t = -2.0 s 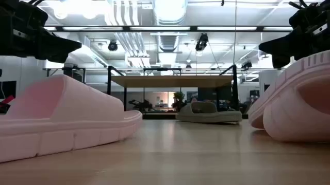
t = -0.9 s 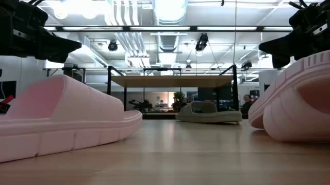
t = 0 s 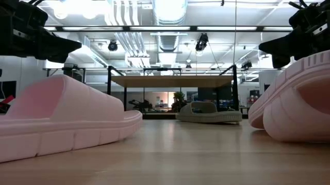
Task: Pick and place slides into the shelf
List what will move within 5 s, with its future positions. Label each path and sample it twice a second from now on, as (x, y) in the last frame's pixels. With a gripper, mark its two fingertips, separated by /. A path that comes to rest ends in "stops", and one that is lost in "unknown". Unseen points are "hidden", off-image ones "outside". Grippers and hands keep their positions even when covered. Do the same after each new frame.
robot's left gripper: (80, 52)/(80, 52) (80, 52)/(80, 52) (80, 52)/(80, 52) (80, 52)/(80, 52) (80, 52)/(80, 52) (81, 46)/(81, 46) (84, 32)/(83, 32) outside outside outside outside
robot's right gripper: (259, 46)/(259, 46) (259, 46)/(259, 46) (259, 46)/(259, 46) (259, 46)/(259, 46) (259, 46)/(259, 46) (259, 45)/(259, 45) (259, 34)/(258, 35) (254, 36)/(253, 39) (254, 37)/(253, 39) (254, 45)/(253, 48) (254, 46)/(253, 48)

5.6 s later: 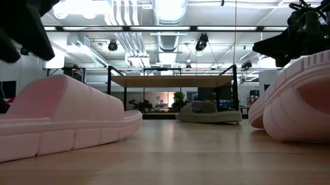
pink slide sandal: (64, 120) (65, 119) (67, 118) (75, 105) (99, 52) (120, 9) (127, 14) (134, 24) (140, 34) (139, 42) (136, 49)
robot's left gripper: (45, 50)/(11, 47) (69, 72)/(51, 79) (71, 79)/(56, 87) (81, 90)/(80, 90) (126, 44)/(126, 44) (137, 8)/(137, 8) (140, 14)/(140, 14) (142, 24)/(142, 24) (145, 30)/(145, 30) (140, 38)/(140, 38) (135, 44)/(135, 44)

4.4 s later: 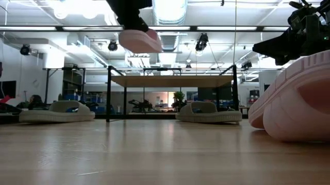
pink slide sandal: (140, 41) (136, 48) (134, 54) (133, 59) (133, 64) (132, 69) stops
robot's left gripper: (141, 37)/(141, 37) (136, 43)/(136, 43) (134, 50)/(134, 50) (134, 55)/(134, 55) (132, 63)/(132, 63) (132, 67)/(132, 67) (131, 70)/(131, 70) (132, 68)/(134, 71) (137, 66)/(140, 71) (135, 66)/(138, 72) (136, 55)/(139, 59)

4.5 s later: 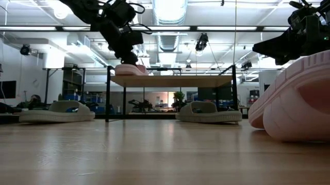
robot's left gripper: (135, 66)/(138, 72) (136, 55)/(139, 59) (149, 31)/(151, 31) (156, 21)/(156, 18) (167, 38)/(167, 36) (161, 37)/(161, 37) (150, 40)/(150, 41) (144, 47)/(143, 49) (133, 44)/(133, 46) (129, 41)/(129, 43) (126, 49)/(126, 52)
robot's right gripper: (254, 47)/(253, 48) (254, 47)/(253, 49) (254, 47)/(253, 48) (258, 42)/(255, 44) (257, 43)/(255, 45) (262, 19)/(259, 22) (253, 1)/(246, 9) outside outside outside outside

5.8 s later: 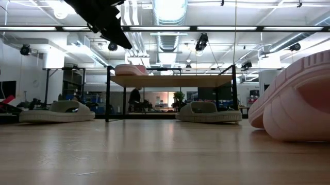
pink slide sandal: (302, 99) (302, 99) (302, 99) (301, 100) (299, 101) (298, 101) (299, 93) (276, 63) (237, 29) (207, 5) (205, 3)
robot's left gripper: (128, 47)/(131, 47) (128, 48)/(131, 49) (128, 49)/(131, 49) (128, 49)/(131, 49) (127, 51)/(130, 51) (126, 55)/(128, 56) (128, 53)/(131, 54) (128, 53)/(131, 54) (128, 53)/(131, 54) (135, 46)/(137, 47) outside/(149, 1)

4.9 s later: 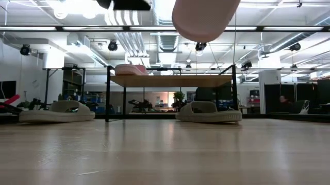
pink slide sandal: (206, 4) (202, 3) (199, 3) (199, 3) (197, 2) (193, 2) (173, 1) (150, 0) hidden hidden (159, 1)
robot's left gripper: (148, 4)/(150, 6) outside outside outside outside outside outside outside outside outside outside

